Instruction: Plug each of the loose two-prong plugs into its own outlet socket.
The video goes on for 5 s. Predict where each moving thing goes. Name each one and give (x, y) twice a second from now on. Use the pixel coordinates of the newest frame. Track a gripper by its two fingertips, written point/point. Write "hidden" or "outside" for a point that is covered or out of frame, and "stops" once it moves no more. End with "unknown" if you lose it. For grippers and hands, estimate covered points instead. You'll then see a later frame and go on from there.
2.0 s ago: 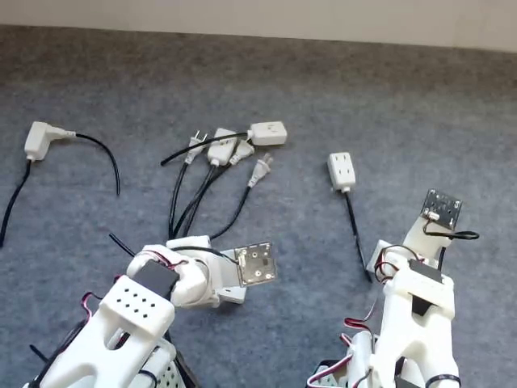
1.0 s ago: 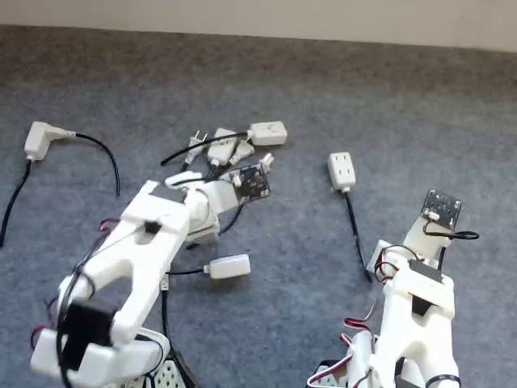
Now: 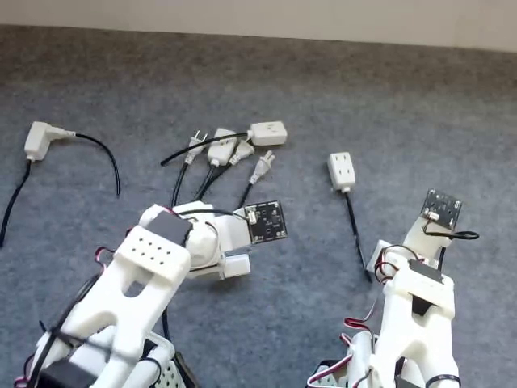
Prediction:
white outlet socket with black cord: (229, 266) (223, 246) (217, 226) (213, 213) (213, 213) (213, 213) (212, 211) (212, 211) (215, 202) (223, 184) (231, 183)
white two-prong plug with black cord: (263, 167) (263, 166) (263, 165) (263, 165) (263, 165) (263, 165) (263, 165) (262, 165) (265, 164) (273, 161) (278, 163)
left gripper: (215, 256)/(218, 278) (200, 226)/(204, 245) (186, 197)/(191, 211) (180, 179)/(186, 193) (200, 211)/(206, 231) (197, 210)/(202, 234) (196, 207)/(190, 242) (196, 206)/(190, 244) (200, 197)/(198, 231) (210, 179)/(217, 206) (220, 176)/(225, 205)

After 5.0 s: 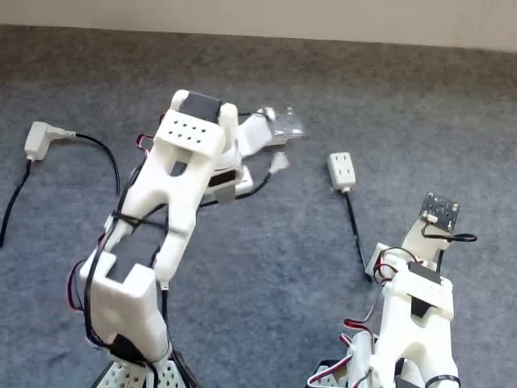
white outlet socket with black cord: (232, 183) (221, 198) (206, 185) (193, 185) (187, 178) (186, 174) (185, 171) (187, 169) (209, 188) (257, 253) (262, 266)
white two-prong plug with black cord: (279, 163) (276, 164) (265, 157) (260, 153) stops
left gripper: (221, 176)/(225, 205) (210, 190)/(216, 216) (193, 179)/(202, 204) (180, 178)/(193, 203) (174, 172)/(188, 196) (175, 168)/(192, 189) (177, 160)/(194, 180) (179, 161)/(195, 181) (203, 179)/(213, 200) (258, 240)/(258, 265) (268, 245)/(268, 269)

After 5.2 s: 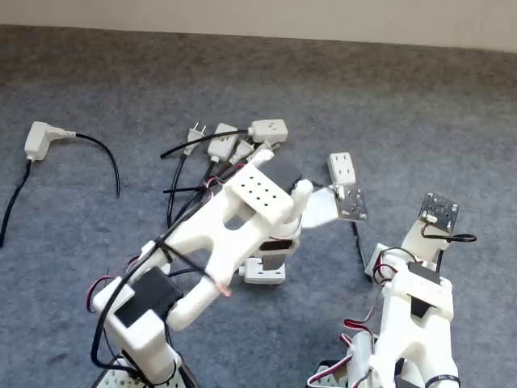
white two-prong plug with black cord: (163, 272) (163, 272) (163, 272) (163, 272) (163, 272) (163, 272) (162, 272) (158, 262) (136, 200) (130, 130) (254, 231)
left gripper: (271, 247)/(271, 271) (194, 179)/(208, 191) (145, 268)/(158, 284) (145, 274)/(161, 285) (146, 269)/(169, 278) (148, 270)/(173, 277) (152, 273)/(173, 278) (151, 263)/(166, 266) (129, 199)/(144, 201) (123, 131)/(138, 130) (249, 226)/(260, 238)
right gripper: (386, 285)/(400, 289) (386, 285)/(400, 289) (386, 285)/(400, 289) (386, 285)/(400, 289) (385, 285)/(399, 289) (385, 285)/(398, 289) (385, 285)/(398, 289) (385, 285)/(398, 289) (385, 285)/(398, 289) (399, 282)/(412, 287) (469, 272)/(481, 281)

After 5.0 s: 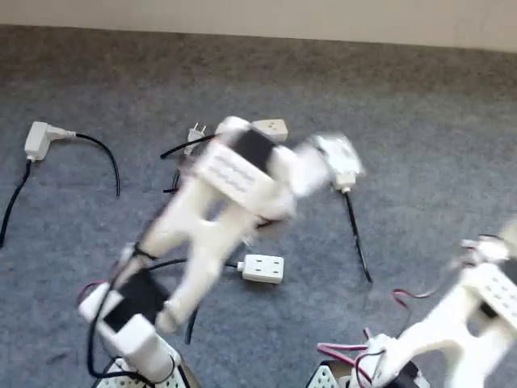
white two-prong plug with black cord: (254, 231) (319, 277) (318, 282) (317, 286) (317, 286) (317, 286) (324, 263) (331, 241) (326, 228) (309, 250) (310, 254)
left gripper: (249, 226)/(260, 238) (319, 272)/(327, 288) (286, 218)/(296, 232) (252, 164)/(265, 176) (165, 187)/(197, 190) (114, 234)/(158, 231) (114, 235)/(159, 231) (115, 236)/(159, 231) (115, 236)/(160, 231) (116, 237)/(160, 232) (119, 239)/(163, 235)
right gripper: (469, 272)/(481, 281) outside outside (480, 283)/(491, 293) (387, 275)/(406, 282) (309, 281)/(333, 285) (316, 262)/(337, 264) (323, 242)/(341, 243) (319, 233)/(334, 230) (304, 256)/(318, 250) (305, 261)/(319, 255)

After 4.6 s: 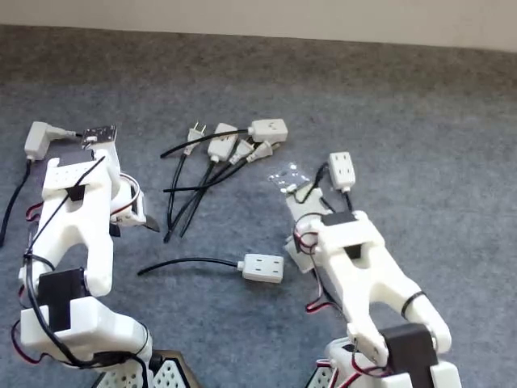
white two-prong plug with black cord: (308, 254) (311, 255) (300, 238) (289, 222) (271, 210) (240, 216) (228, 229) (227, 242) (231, 237) (241, 234) (245, 246)
left gripper: (116, 237)/(160, 232) (120, 239)/(163, 235) (148, 216)/(180, 215) (177, 193)/(197, 195) (204, 171)/(214, 175) (216, 178)/(224, 179) (216, 210)/(222, 216) (218, 224)/(223, 230) (218, 228)/(223, 233) (219, 233)/(224, 238) (218, 229)/(223, 234)
right gripper: (302, 260)/(317, 255) (305, 261)/(320, 255) (295, 247)/(308, 239) (284, 232)/(297, 223) (268, 222)/(280, 211) (238, 229)/(249, 217) (227, 242)/(238, 230) (227, 254)/(238, 242) (232, 248)/(243, 236) (241, 244)/(252, 232) (244, 254)/(254, 242)

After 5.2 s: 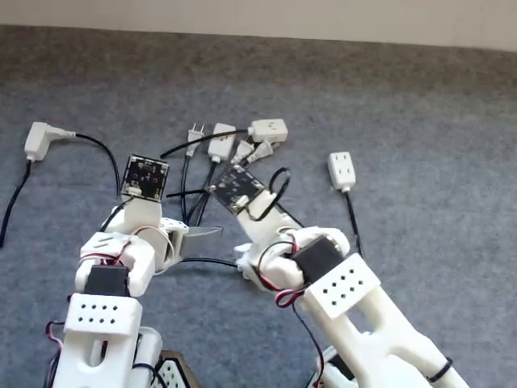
white two-prong plug with black cord: (247, 251) (238, 254) (256, 247) (267, 243) (272, 253) (273, 252) (275, 254) (279, 261) stops
left gripper: (218, 227)/(223, 233) (229, 238)/(234, 243) (208, 217)/(214, 223) (205, 214)/(210, 220) stops
right gripper: (245, 259)/(255, 247) (238, 263)/(248, 251) (254, 255)/(264, 243) (269, 251)/(270, 237) (274, 260)/(273, 246) (276, 260)/(274, 245) (278, 261)/(276, 247) (282, 268)/(279, 254) stops

